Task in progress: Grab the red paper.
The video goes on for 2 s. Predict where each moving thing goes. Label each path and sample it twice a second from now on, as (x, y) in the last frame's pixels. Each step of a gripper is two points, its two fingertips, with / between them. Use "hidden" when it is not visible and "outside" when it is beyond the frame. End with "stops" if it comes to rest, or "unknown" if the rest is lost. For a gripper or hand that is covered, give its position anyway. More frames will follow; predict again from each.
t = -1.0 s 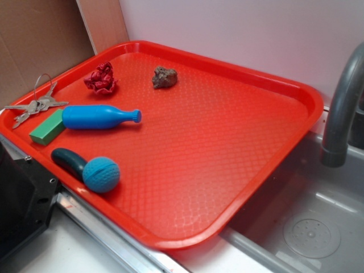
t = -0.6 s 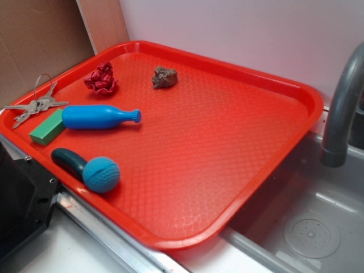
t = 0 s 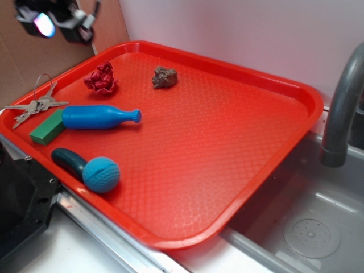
crumpled red paper: (101, 78) (104, 78) (118, 74) (83, 54) (78, 49)
robot's right gripper: (51, 36)/(84, 40) (98, 78)/(125, 87) (117, 78)/(141, 84) (88, 58)/(111, 62) (82, 53)/(106, 64)

